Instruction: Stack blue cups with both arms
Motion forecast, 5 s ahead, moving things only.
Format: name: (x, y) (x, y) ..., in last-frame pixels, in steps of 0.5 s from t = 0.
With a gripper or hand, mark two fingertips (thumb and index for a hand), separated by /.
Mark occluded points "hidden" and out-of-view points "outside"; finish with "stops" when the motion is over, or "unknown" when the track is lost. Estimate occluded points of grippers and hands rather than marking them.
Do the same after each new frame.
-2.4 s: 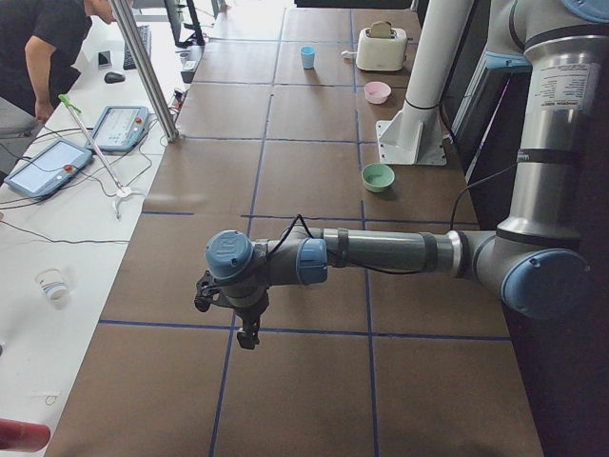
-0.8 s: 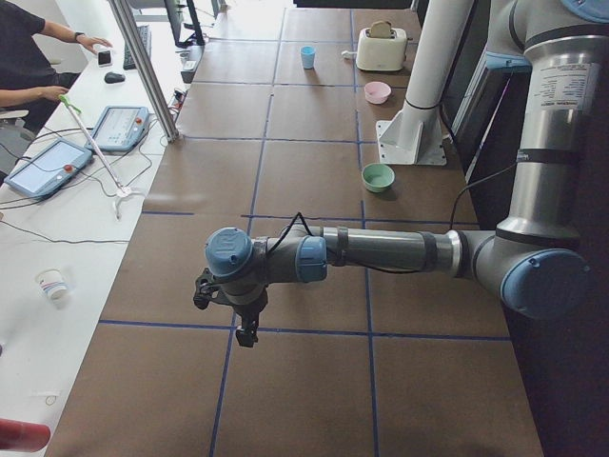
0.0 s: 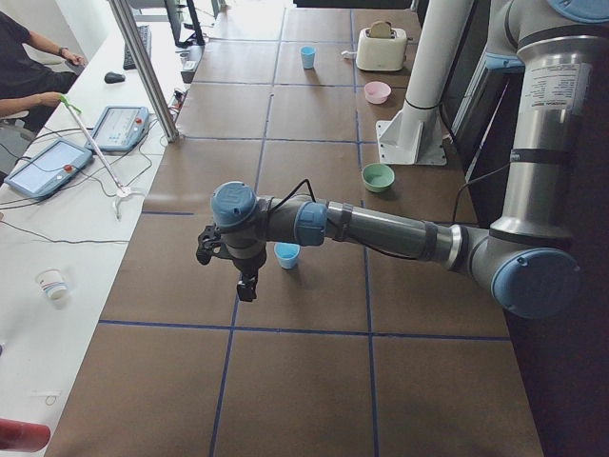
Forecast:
light blue cup: (286, 254) (286, 254) (286, 254) (286, 254) (286, 254) (286, 254) (286, 254) (286, 250) (286, 246) (288, 220) (290, 175)
hand on the left: (62, 95)/(65, 101) (61, 95)/(64, 101) (61, 95)/(64, 101) (60, 98)/(63, 103) outside outside outside outside (31, 138)/(25, 149) outside outside
hand on the right: (76, 65)/(85, 65) (74, 73)/(82, 72) (73, 82)/(79, 80) outside outside outside outside outside outside outside outside
robot's left gripper: (253, 297)/(262, 265) (264, 277)/(269, 248) (279, 268)/(281, 241) (283, 271)/(286, 244) (285, 273)/(288, 247) (286, 273)/(289, 248) (284, 279)/(288, 254) (284, 275)/(287, 254) (285, 262)/(286, 260) (286, 228)/(286, 227) (287, 166)/(287, 165)

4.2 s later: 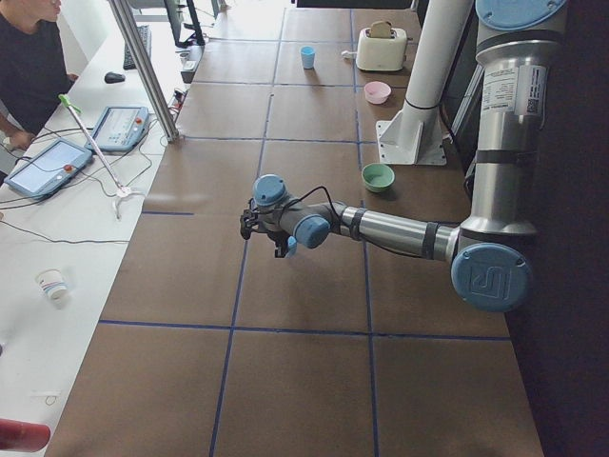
light blue cup: (286, 245) (289, 199) (292, 154) (295, 129) (299, 128) (301, 130) stops
robot's left gripper: (286, 251)/(286, 250) (283, 199)/(283, 198) (294, 146)/(293, 146) (297, 132)/(297, 131) (302, 132)/(302, 131) (304, 134)/(303, 133) (304, 138)/(300, 125) (313, 132)/(309, 115) (312, 125)/(308, 107) (305, 134)/(303, 116) (298, 146)/(299, 127)
robot's right gripper: (292, 2)/outside (290, 2)/outside (290, 2)/outside (290, 2)/outside (290, 2)/outside (289, 1)/outside (289, 2)/outside (286, 1)/outside (289, 9)/(290, 4) (297, 27)/(298, 22) (302, 40)/(303, 33)

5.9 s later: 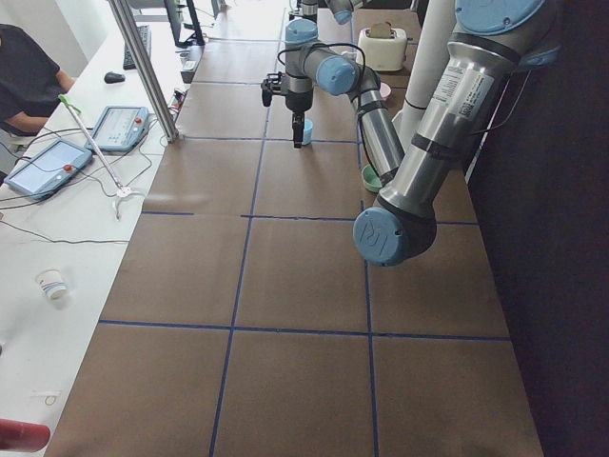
light blue cup: hidden hidden hidden hidden hidden (294, 75) (297, 84) (303, 97) (307, 110) (305, 118) (303, 125)
robot's left gripper: (297, 148)/(298, 129) (298, 147)/(298, 128) (298, 147)/(298, 128) (297, 152)/(297, 133) (287, 175)/(292, 156) (262, 213)/(271, 191) (243, 247)/(256, 223) (233, 266)/(248, 240) stops
robot's right gripper: (308, 52)/(309, 45) (308, 53)/(308, 49) (307, 50)/(307, 50) (303, 45)/(303, 45) (290, 48)/(290, 48) (290, 64)/(290, 64) (306, 87)/(306, 87) (310, 102)/(310, 102) (307, 104)/(307, 104) stops

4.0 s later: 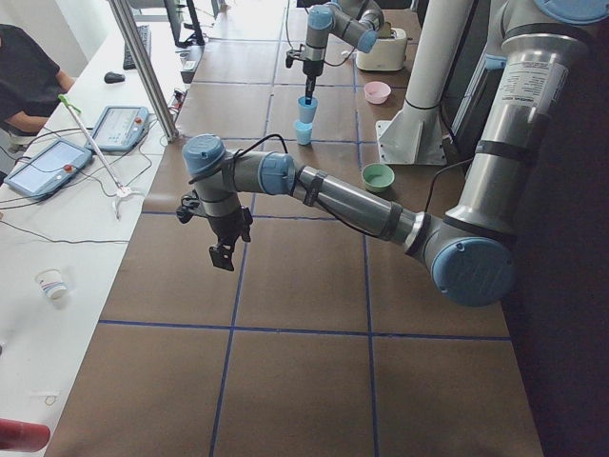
light blue cup: (307, 109) (305, 117) (304, 124) stops
robot's left gripper: (232, 270)/(247, 243) (231, 270)/(247, 244) (231, 270)/(246, 244) (230, 270)/(246, 244) (230, 272)/(245, 245) (230, 272)/(245, 244) (237, 309)/(249, 276) (256, 342)/(265, 306) (261, 351)/(268, 315) stops
robot's right gripper: (307, 104)/(307, 103) (305, 106)/(305, 105) (304, 107)/(305, 103) (301, 105)/(304, 94) (296, 80)/(298, 70) (291, 58)/(292, 48) (288, 28)/(287, 20) (291, 12)/(289, 5) (294, 9)/(293, 3) (297, 7)/(297, 1) (303, 6)/(303, 0)

